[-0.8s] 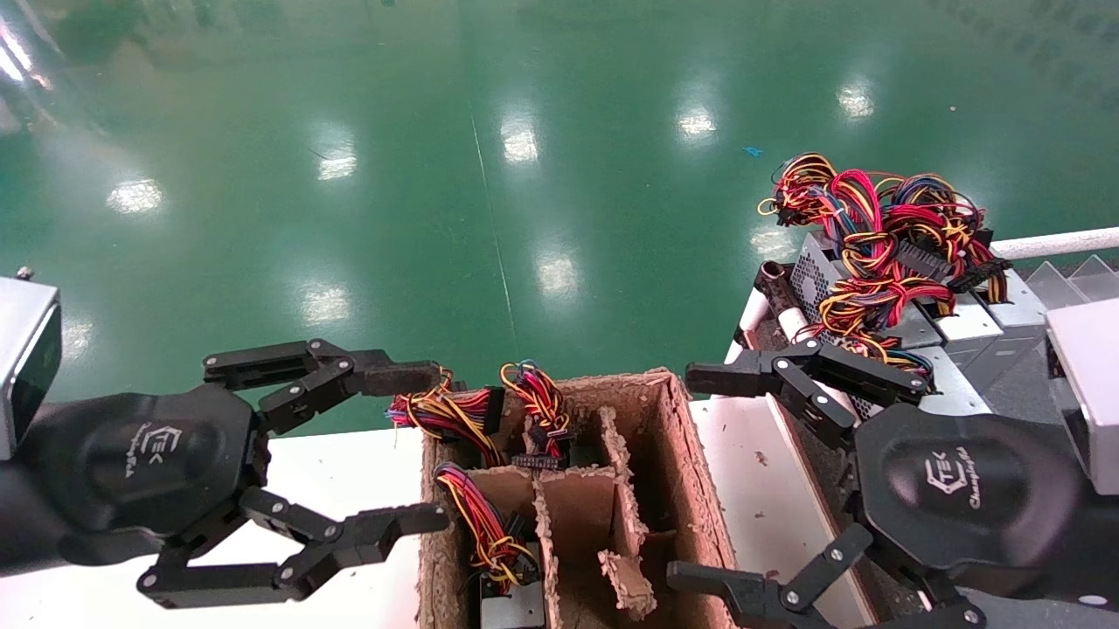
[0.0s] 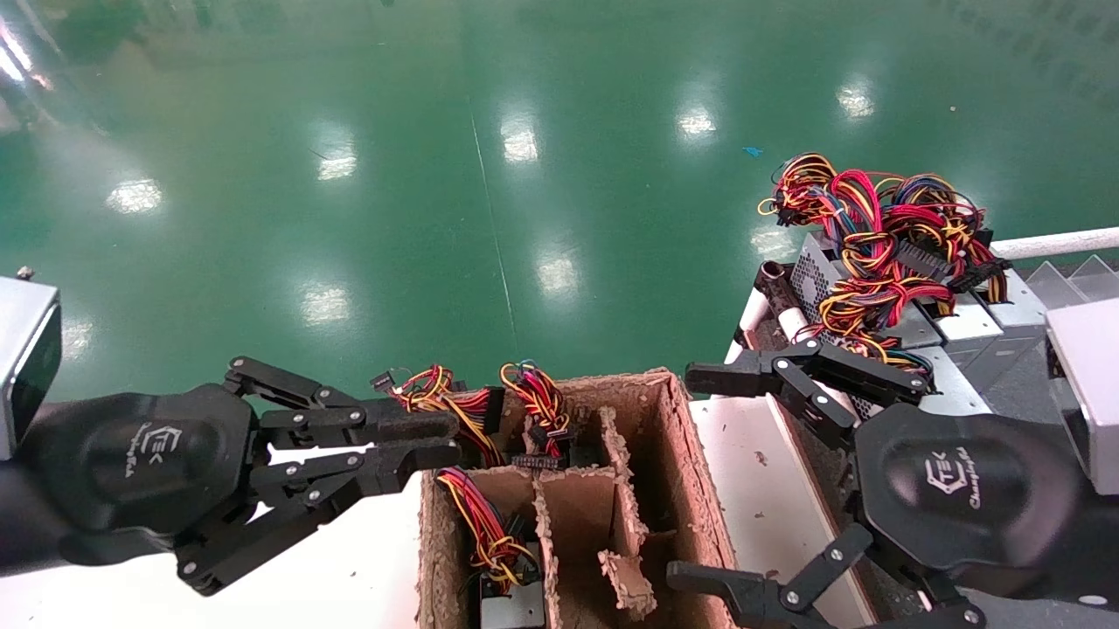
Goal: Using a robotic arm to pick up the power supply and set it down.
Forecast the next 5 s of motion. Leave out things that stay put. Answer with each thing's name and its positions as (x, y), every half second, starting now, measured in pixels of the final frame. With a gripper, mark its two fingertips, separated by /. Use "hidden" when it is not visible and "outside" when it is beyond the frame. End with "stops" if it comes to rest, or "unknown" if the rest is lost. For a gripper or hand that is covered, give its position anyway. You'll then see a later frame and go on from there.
grey power supply with coloured cables: (502, 573) (502, 573) (502, 573) (502, 573) (502, 573) (502, 573) (502, 572) (502, 563) (524, 470) (677, 308) (932, 215)
robot's left gripper: (458, 461)/(457, 418) (460, 444)/(459, 434) (459, 454)/(459, 425) (452, 488)/(451, 396) (433, 528)/(434, 369) (421, 545)/(425, 360) stops
robot's right gripper: (675, 572)/(685, 414) (675, 573)/(684, 415) (642, 562)/(660, 436) (546, 585)/(572, 491) (478, 607)/(505, 522) (470, 580)/(489, 524) (467, 556)/(476, 533) (463, 524)/(466, 517) (498, 400)/(501, 393) (699, 170)/(703, 162) outside

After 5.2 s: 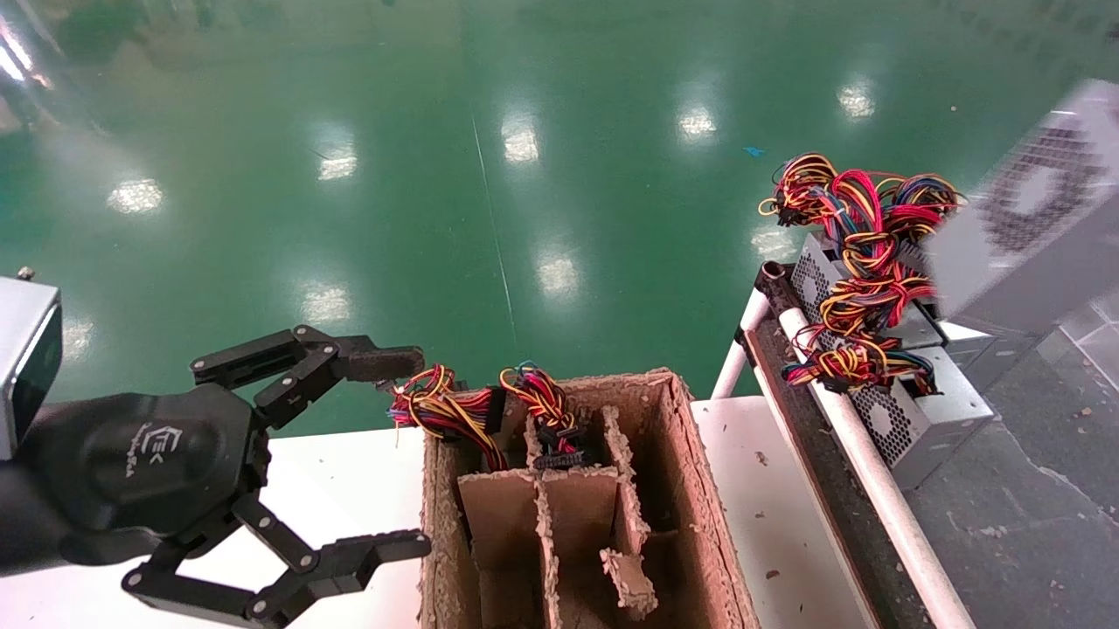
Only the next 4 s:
grey power supply with coloured cables: (1039, 210) (1040, 368) (1031, 440) (1007, 386) (985, 382) stops
robot's right gripper: outside outside (1115, 341)/outside (1037, 309)/(1041, 305) (1012, 298)/(1021, 291) (990, 296)/(1015, 274) (894, 331)/(932, 280) (811, 382)/(846, 302) (735, 459)/(758, 347)

